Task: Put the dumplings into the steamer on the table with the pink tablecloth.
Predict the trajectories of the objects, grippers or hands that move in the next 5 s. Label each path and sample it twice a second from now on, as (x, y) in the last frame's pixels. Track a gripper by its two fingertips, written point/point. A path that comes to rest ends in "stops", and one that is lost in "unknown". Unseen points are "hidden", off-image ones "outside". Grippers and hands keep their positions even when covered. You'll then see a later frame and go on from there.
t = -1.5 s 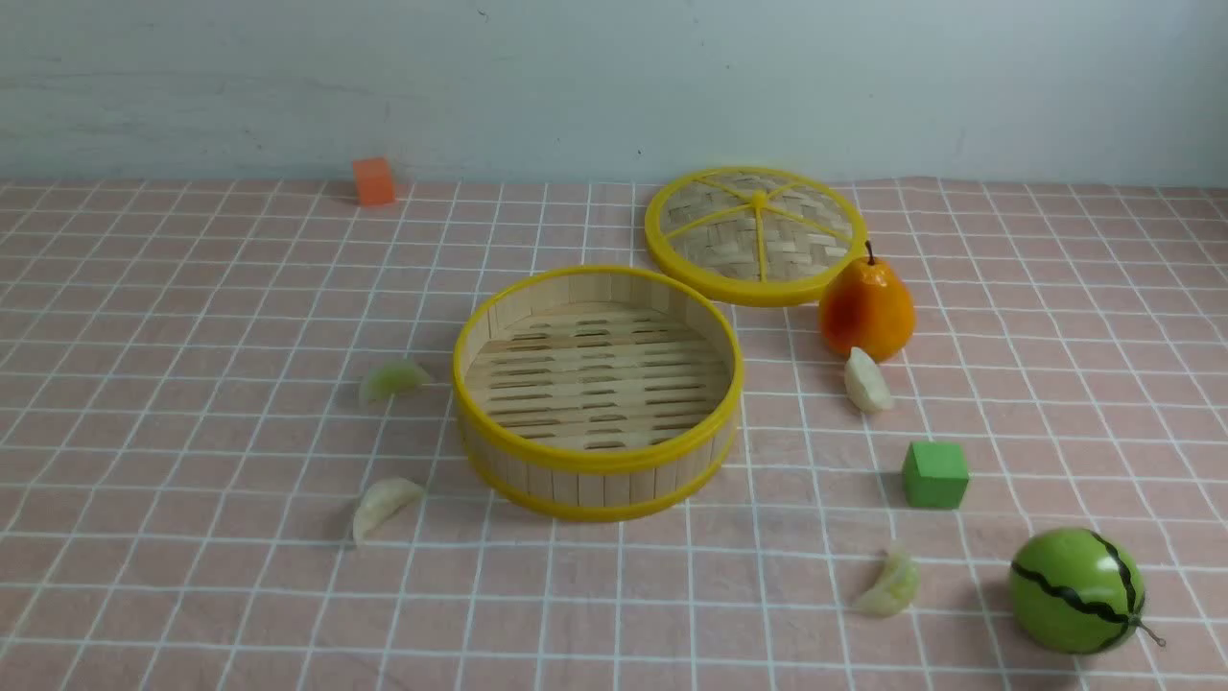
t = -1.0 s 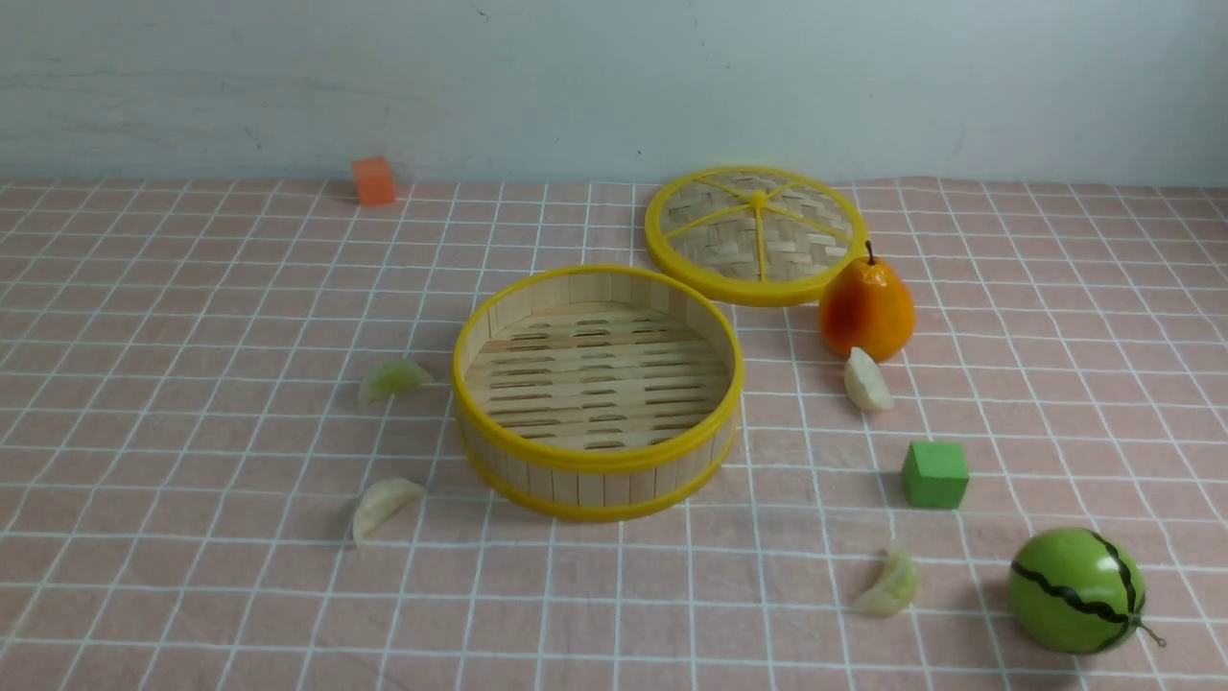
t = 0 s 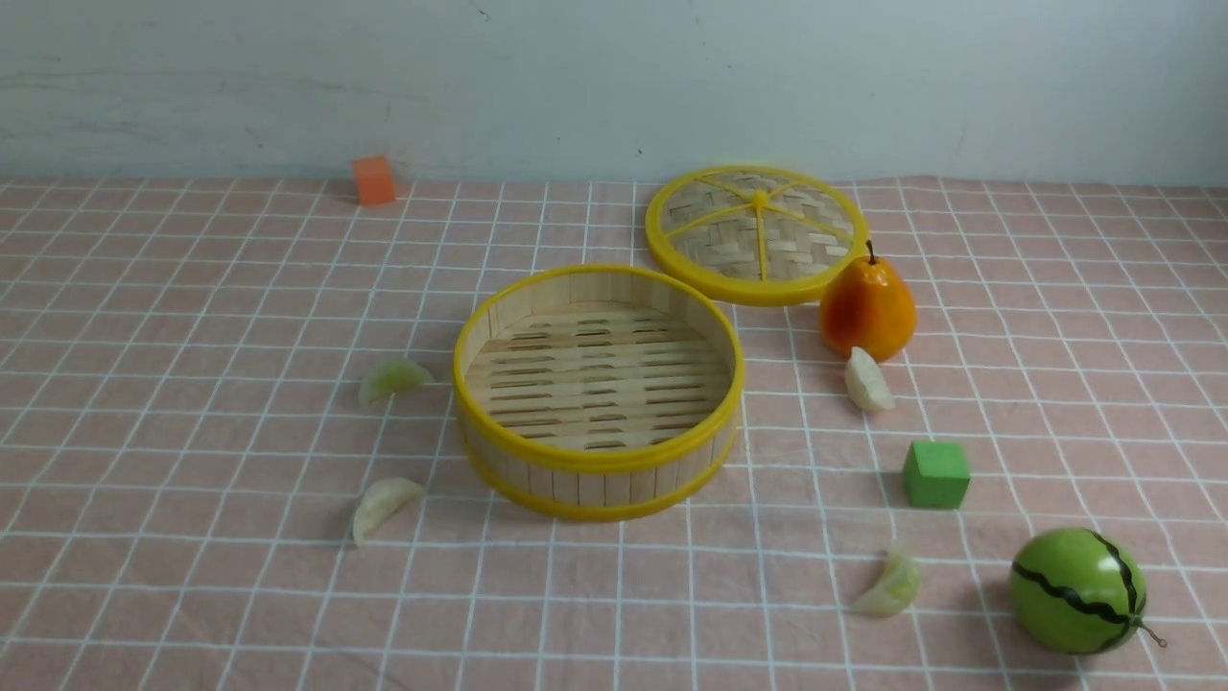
green dumpling: (393, 380) (393, 380) (393, 380) (393, 383) (393, 397) (451, 324) (524, 305) (568, 364) stops
white dumpling: (384, 507) (384, 507) (384, 507) (384, 507) (384, 507) (384, 507) (384, 507) (384, 507) (395, 482) (429, 407) (494, 389)
robot's left gripper: outside outside (268, 403)/(268, 403) (387, 300)/(408, 305) (393, 373)/(431, 382) (375, 305)/(380, 305) (566, 302)/(571, 303) (459, 234)/(519, 252) (346, 472)/(399, 483) (380, 494)/(404, 502) (512, 369)/(538, 370)
robot's right gripper: outside outside (1142, 658)/(1144, 657) (1039, 652)/(1041, 651) (1036, 647)/(1039, 645) (1029, 639)/(1034, 636) (1020, 633)/(1026, 630) (1014, 633)/(1020, 630) (1006, 633)/(1013, 630) (995, 634)/(1005, 630) (993, 625)/(1004, 621)

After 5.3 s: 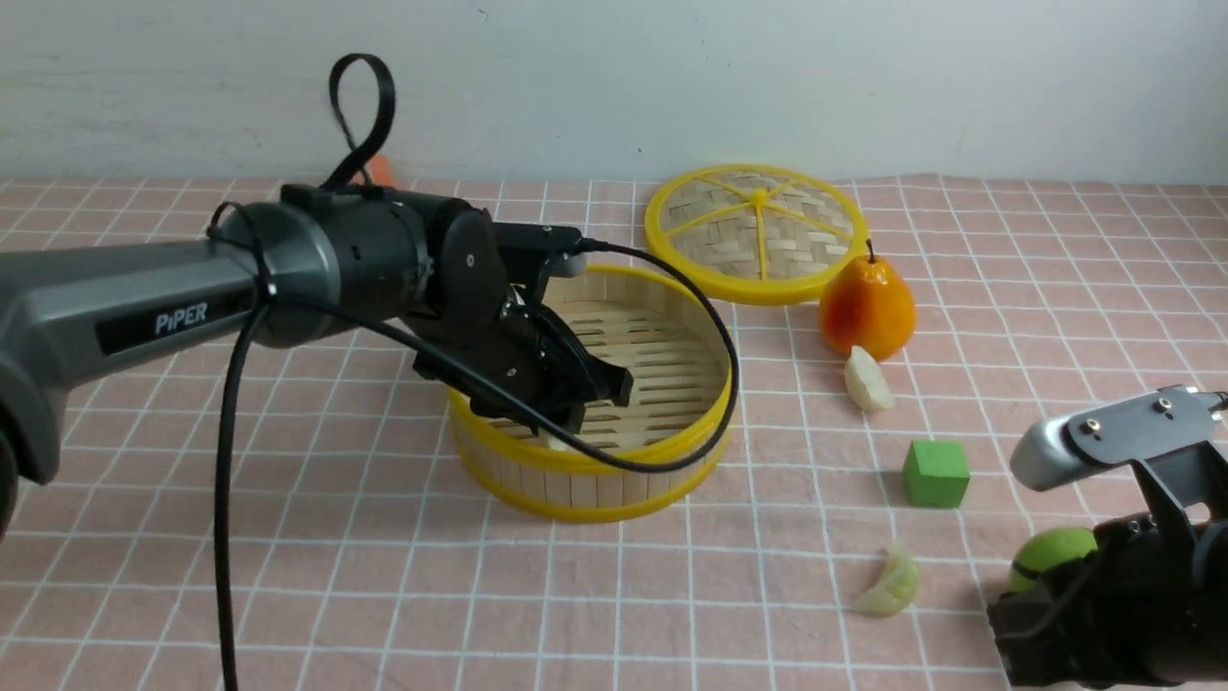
white dumpling: (867, 382) (867, 382) (867, 382) (867, 382) (806, 321) hidden hidden (650, 344) (650, 344) (650, 344) hidden
green dumpling: (890, 585) (890, 585) (890, 585) (890, 585) (890, 585) (890, 585) (890, 585) (890, 585) (891, 587) (877, 581) (783, 508)
robot's left gripper: (548, 420)/(578, 424) (514, 335)/(572, 348) (296, 183)/(296, 183) outside outside outside outside outside stops
robot's right gripper: (992, 626)/(1004, 621) (966, 599)/(989, 593) (862, 403)/(919, 393) (841, 390)/(867, 380) (844, 350)/(870, 340) (630, 332)/(656, 322) (619, 346)/(670, 326) (869, 447)/(925, 429) (850, 538)/(915, 533) (862, 563)/(890, 558) (642, 329)/(666, 319)

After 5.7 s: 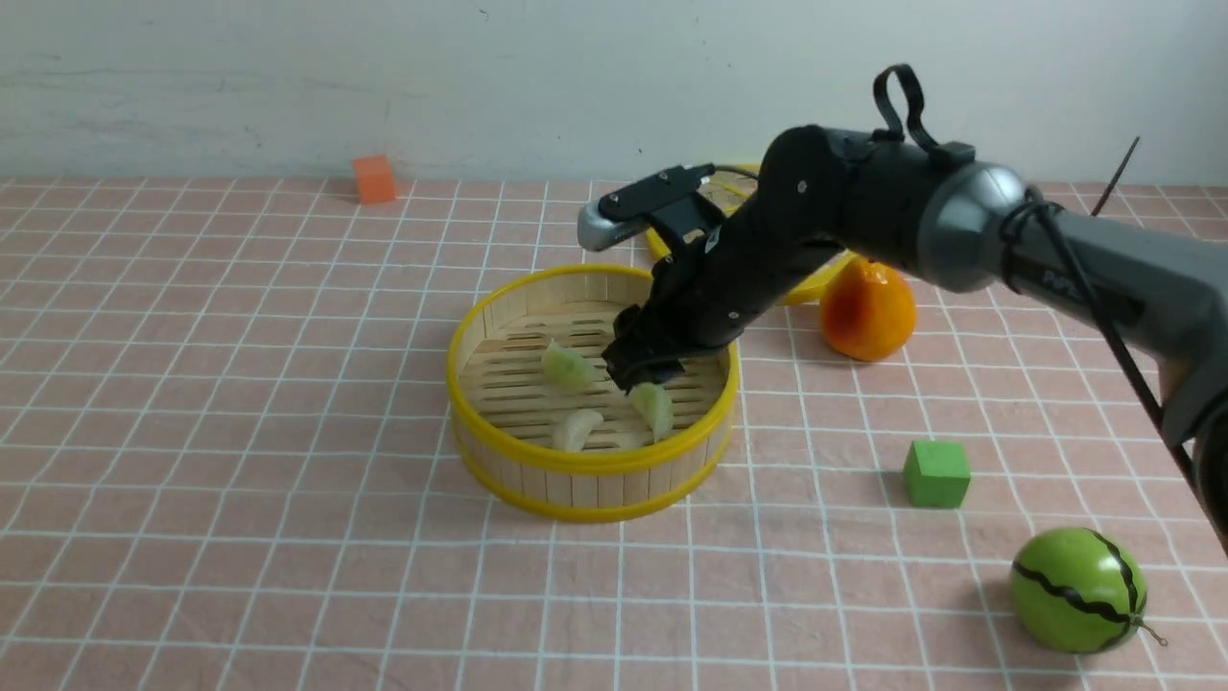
robot's right gripper: (618, 380)/(657, 357) (657, 307)/(660, 305) (857, 41)/(859, 39) (1103, 474)/(1105, 472) outside outside outside outside stops

